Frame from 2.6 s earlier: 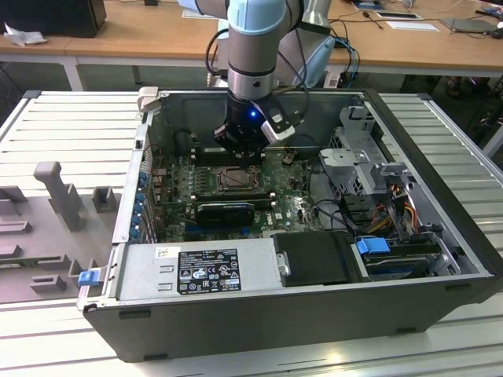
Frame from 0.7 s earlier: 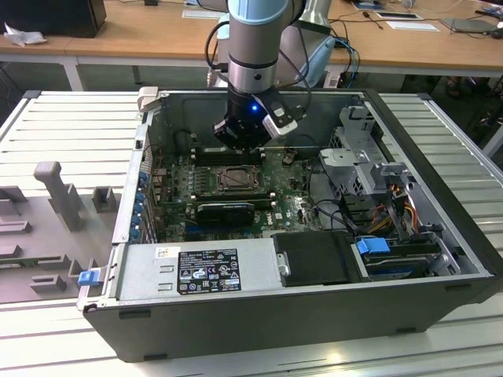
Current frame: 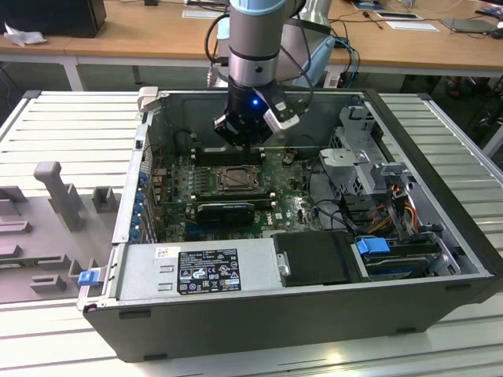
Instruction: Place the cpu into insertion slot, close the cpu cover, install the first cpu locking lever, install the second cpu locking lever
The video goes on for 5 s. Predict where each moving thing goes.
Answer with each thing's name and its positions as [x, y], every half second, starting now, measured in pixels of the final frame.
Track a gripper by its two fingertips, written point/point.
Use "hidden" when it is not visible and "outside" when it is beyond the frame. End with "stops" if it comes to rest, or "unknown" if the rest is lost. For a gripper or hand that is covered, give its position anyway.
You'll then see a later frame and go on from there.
gripper: [245, 166]/[245, 166] [245, 159]/[245, 159] [247, 168]/[247, 168] [249, 181]/[249, 181] [249, 189]/[249, 189] [246, 188]/[246, 188] [240, 191]/[239, 191] [230, 192]/[230, 192] [227, 197]/[227, 197] [224, 200]/[224, 200] [221, 200]/[220, 200]

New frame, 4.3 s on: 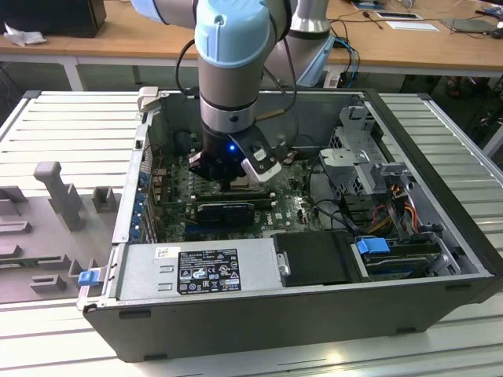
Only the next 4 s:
gripper: [226, 199]/[226, 199] [222, 199]/[221, 200] [219, 202]/[219, 202] [218, 202]/[218, 202] [218, 202]/[218, 202] [217, 201]/[217, 201] [216, 200]/[216, 200] [216, 195]/[216, 195] [216, 192]/[215, 192]

